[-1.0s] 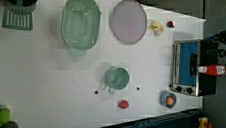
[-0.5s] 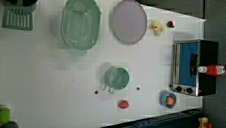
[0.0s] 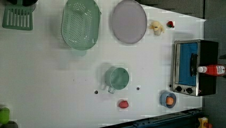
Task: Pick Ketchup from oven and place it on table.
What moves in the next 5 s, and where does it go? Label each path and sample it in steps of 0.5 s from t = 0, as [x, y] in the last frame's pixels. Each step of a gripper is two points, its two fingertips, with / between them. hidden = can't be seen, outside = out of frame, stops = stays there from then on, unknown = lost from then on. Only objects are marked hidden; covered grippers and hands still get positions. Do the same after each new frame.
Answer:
red ketchup bottle: [214, 70] [214, 70] [214, 70] [214, 70] [212, 68] [222, 66] hidden [180, 58] [159, 67] [149, 68] [145, 68]
robot gripper: outside outside outside [222, 60]/[221, 76] [217, 60]/[218, 76] outside outside [176, 48]/[191, 59] [157, 58]/[168, 67] [148, 58]/[157, 68] [153, 49]/[160, 62]

